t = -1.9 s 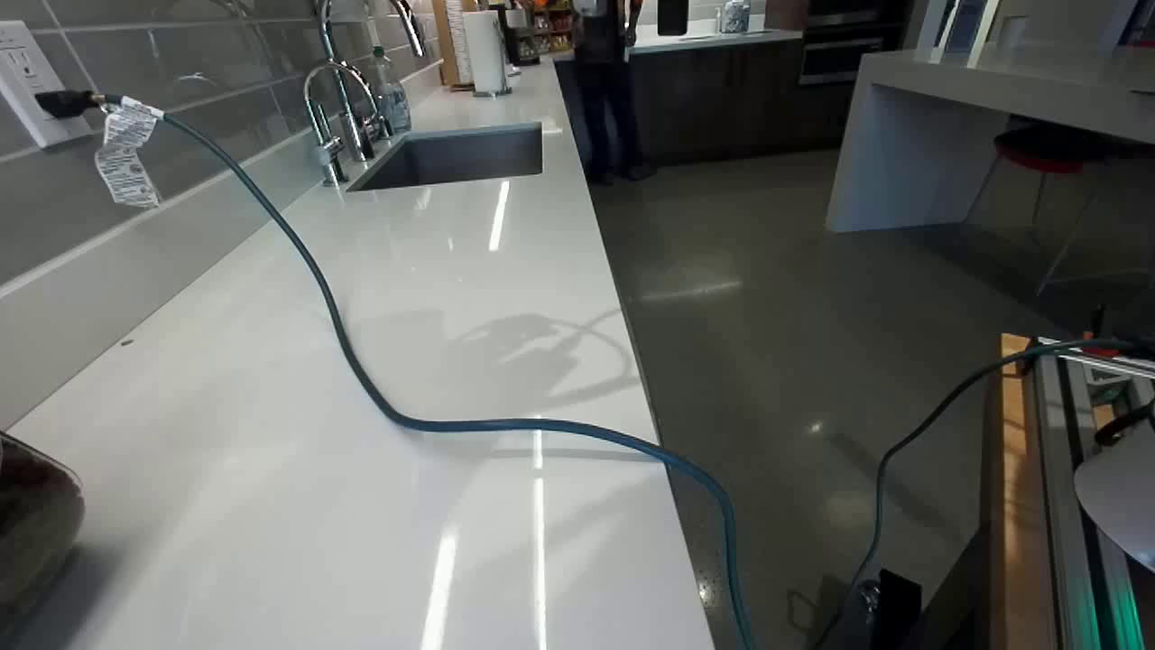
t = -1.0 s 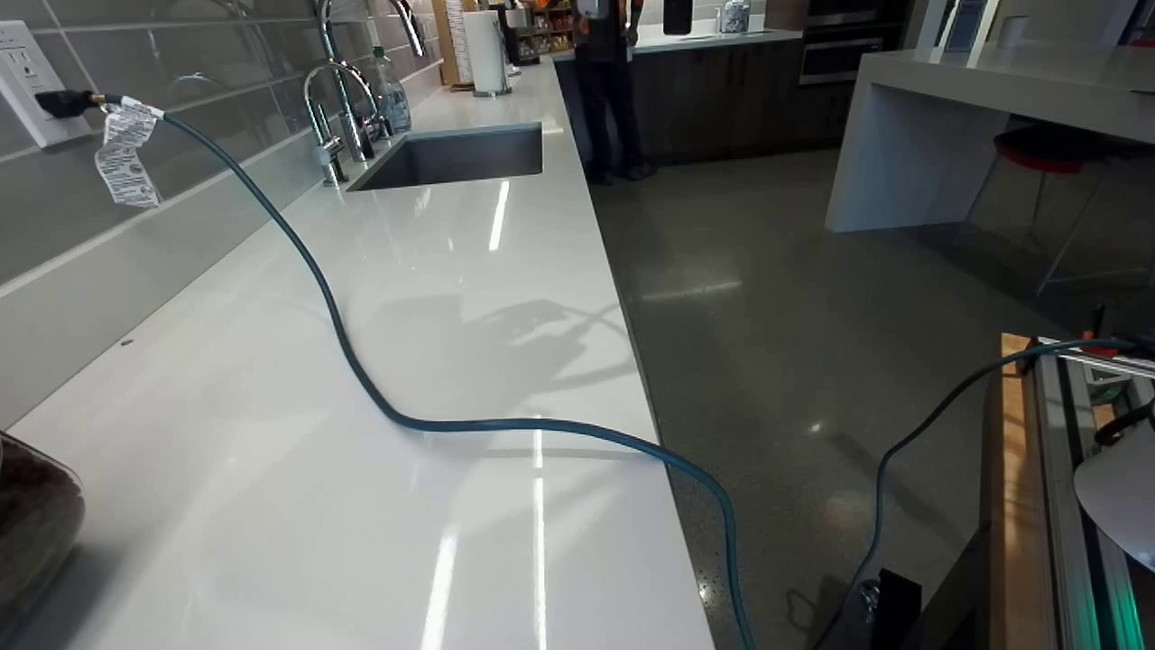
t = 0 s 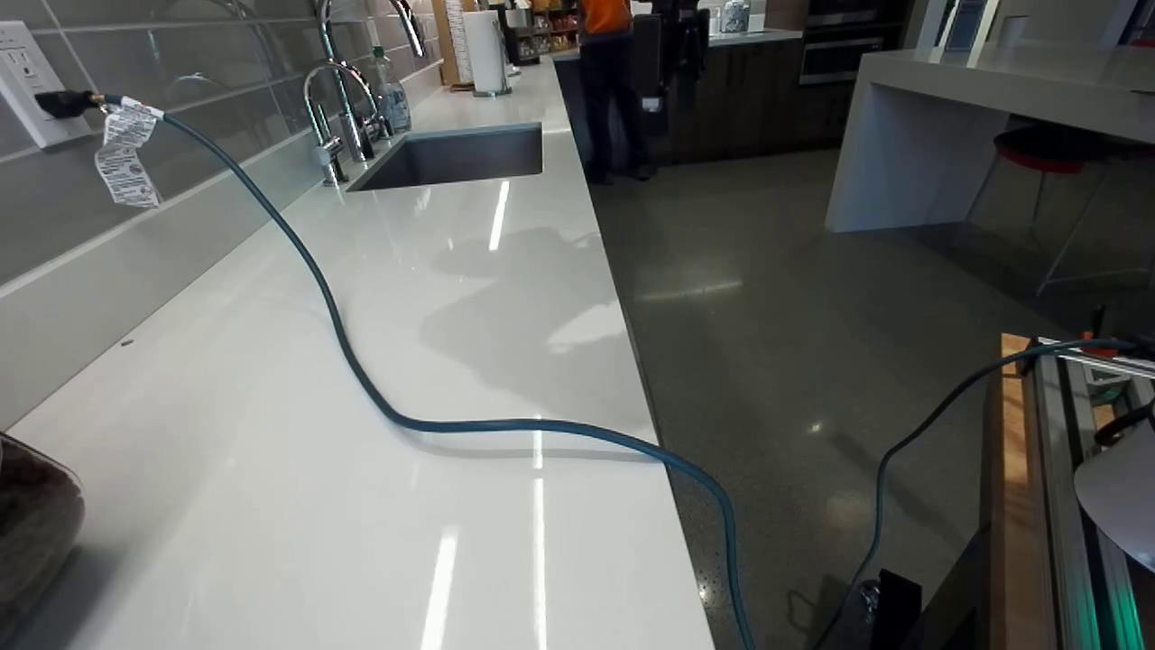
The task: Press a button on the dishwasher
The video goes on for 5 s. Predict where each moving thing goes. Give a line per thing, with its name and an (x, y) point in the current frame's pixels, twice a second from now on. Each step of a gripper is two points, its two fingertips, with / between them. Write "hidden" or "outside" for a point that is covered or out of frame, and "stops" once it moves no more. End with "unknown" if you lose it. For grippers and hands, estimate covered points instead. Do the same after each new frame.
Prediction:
gripper: (685, 117)/(658, 135) (693, 152)/(689, 174) (692, 149)/(688, 171) (687, 161)/(683, 182) (669, 215)/(676, 242) (666, 245)/(682, 276) (674, 269)/(691, 297) (676, 272)/(693, 300) (668, 274)/(681, 303) (662, 295)/(669, 314) (660, 314)/(660, 315)

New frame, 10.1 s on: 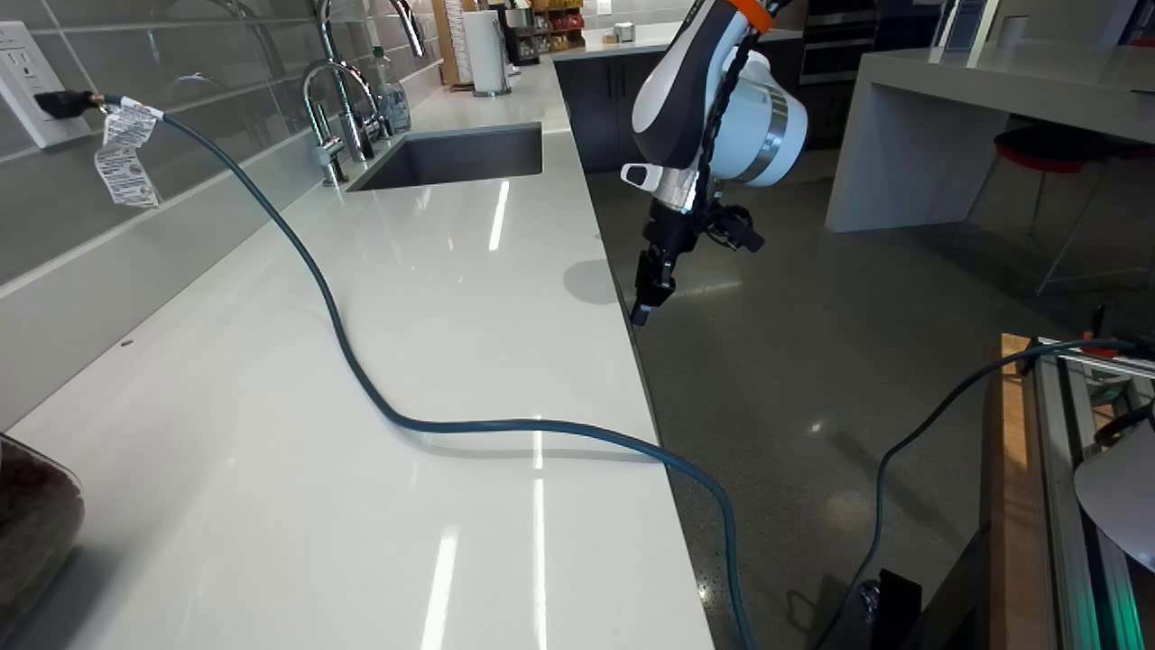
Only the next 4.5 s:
gripper: (637, 322)/(637, 323) (637, 322)/(638, 323) (639, 320)/(639, 320) (645, 316)/(645, 317) (648, 305)/(651, 313) (655, 288)/(666, 313) (658, 279)/(673, 307) (658, 263)/(674, 289) (650, 234)/(664, 261) (650, 219)/(664, 246)

